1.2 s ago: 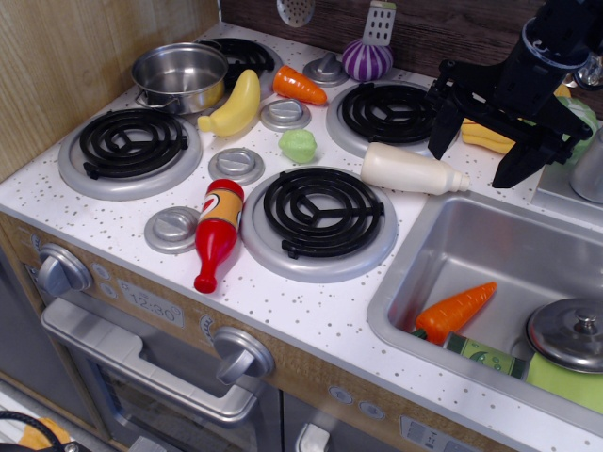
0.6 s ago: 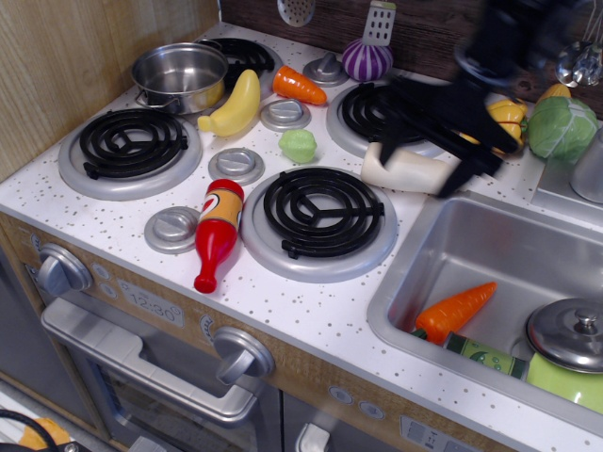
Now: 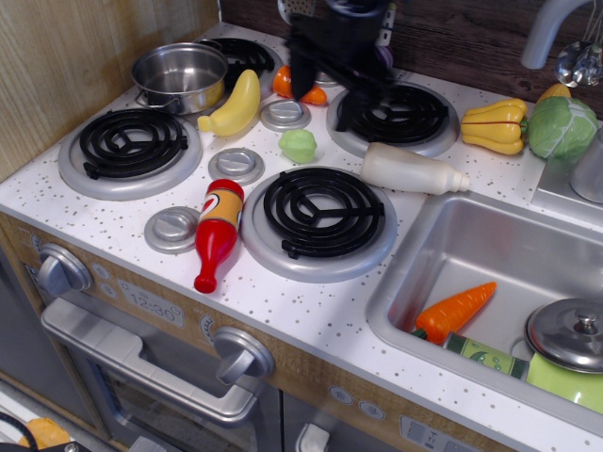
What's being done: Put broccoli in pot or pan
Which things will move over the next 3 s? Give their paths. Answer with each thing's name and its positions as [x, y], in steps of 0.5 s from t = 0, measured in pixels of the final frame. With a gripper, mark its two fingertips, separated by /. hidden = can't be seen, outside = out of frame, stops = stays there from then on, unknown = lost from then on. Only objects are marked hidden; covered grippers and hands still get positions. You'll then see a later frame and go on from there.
light green toy broccoli: [298, 145] [298, 145] [298, 145] [294, 144] [243, 104] [190, 66] [180, 73]
black robot gripper: [298, 98]/[342, 130] [278, 112]/[320, 140] [276, 132]/[314, 157] [272, 142]/[305, 165] [223, 100]/[251, 126] [174, 57]/[195, 84] [165, 51]/[179, 71]

